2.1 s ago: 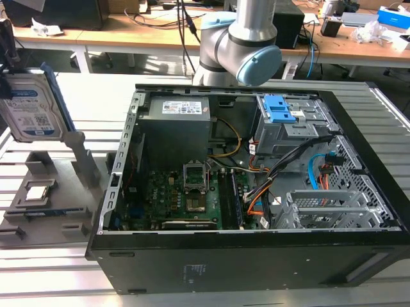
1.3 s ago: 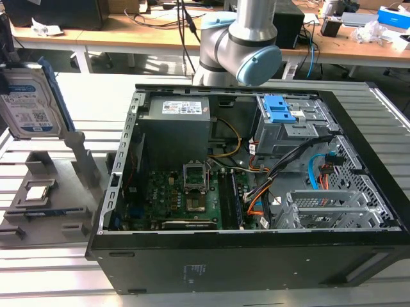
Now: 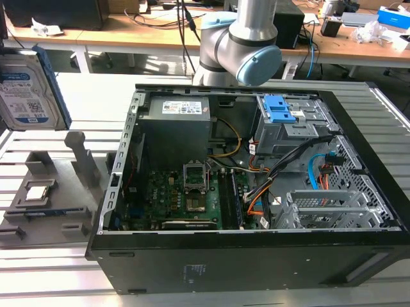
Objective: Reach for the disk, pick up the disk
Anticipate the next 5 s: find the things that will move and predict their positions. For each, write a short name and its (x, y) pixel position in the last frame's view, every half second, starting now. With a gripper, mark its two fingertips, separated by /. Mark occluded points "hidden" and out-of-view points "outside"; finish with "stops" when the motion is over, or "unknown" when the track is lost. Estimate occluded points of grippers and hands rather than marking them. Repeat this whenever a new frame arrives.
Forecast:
hard disk in blue caddy: (25, 89) (22, 84) (19, 79) (16, 73) (12, 66) (8, 58) (4, 49) (4, 45) (9, 44) (13, 42) (26, 42)
gripper: (1, 73)/outside outside outside outside outside outside outside outside outside outside outside

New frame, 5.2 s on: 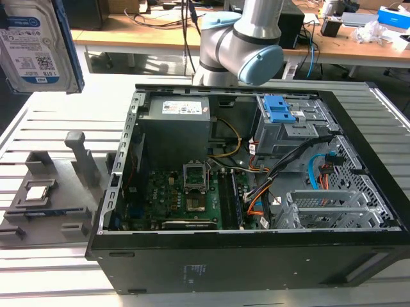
hard disk in blue caddy: (33, 42) (41, 42) (50, 41) (62, 40) (79, 39) (90, 39) (104, 40) (121, 40) (137, 41) (155, 41) (169, 42)
gripper: (5, 19)/outside (15, 19)/(6, 26) (23, 18)/(15, 25) (34, 16)/(27, 24) (54, 16)/(48, 24) (69, 17)/(63, 24) (83, 17)/(79, 25) (98, 18)/(94, 26) (118, 19)/(115, 27) (138, 20)/(136, 27) (150, 20)/(149, 28)

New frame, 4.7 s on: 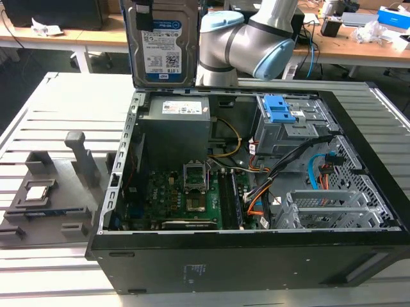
hard disk in blue caddy: (162, 42) (175, 42) (189, 42) (204, 43) (215, 44) (226, 44) (242, 44) (245, 45) (246, 45) (247, 47) (249, 50)
gripper: (142, 20)/(141, 28) (157, 20)/(156, 28) (170, 21)/(170, 29) (186, 22)/(187, 29) (197, 22)/(199, 30) (207, 22)/(209, 30) (223, 23)/(225, 30) (229, 23)/(232, 31) (229, 23)/(232, 31) (230, 25)/(233, 33) (231, 29)/(234, 37)

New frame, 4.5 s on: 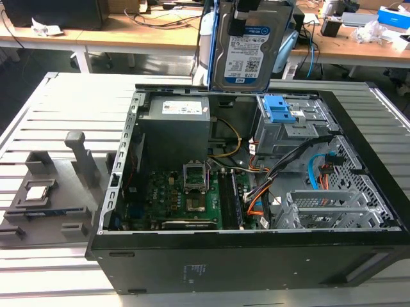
hard disk in blue caddy: (247, 47) (249, 50) (250, 54) (252, 58) (254, 63) (256, 68) (258, 73) (260, 77) (263, 85) (265, 91) (267, 96)
gripper: (230, 25)/(233, 33) (231, 29)/(234, 37) (232, 32)/(235, 41) (233, 36)/(236, 45) (235, 40)/(238, 50) (236, 44)/(239, 54) (237, 49)/(241, 60) (239, 54)/(242, 65) (240, 60)/(244, 71) (242, 66)/(247, 79) (244, 72)/(248, 85)

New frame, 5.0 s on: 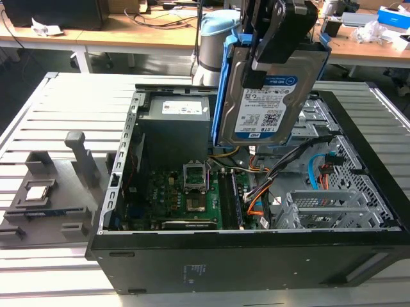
hard disk in blue caddy: (267, 96) (269, 101) (271, 107) (274, 113) (276, 120) (279, 128) (282, 134) (284, 140) (286, 145) (288, 150) (290, 155)
gripper: (244, 72)/(248, 85) (245, 76)/(250, 90) (247, 82)/(252, 97) (249, 88)/(254, 103) (250, 95)/(256, 111) (253, 103)/(258, 120) (254, 107)/(260, 125) (255, 111)/(261, 130) (256, 116)/(263, 136) (258, 121)/(264, 142) (260, 128)/(267, 149)

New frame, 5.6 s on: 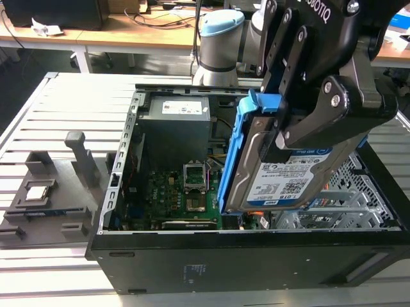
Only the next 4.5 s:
hard disk in blue caddy: (292, 161) (294, 165) (307, 166) (327, 167) (337, 166) (346, 165) (356, 163) (356, 163) (357, 155) (360, 148)
gripper: (261, 132)/(268, 155) (262, 136)/(269, 159) (273, 137)/(281, 160) (296, 138)/(306, 160) (312, 138)/(323, 161) (324, 138)/(336, 161) (329, 135)/(341, 157) (328, 136)/(340, 157) (329, 129)/(340, 148) (332, 123)/(342, 141)

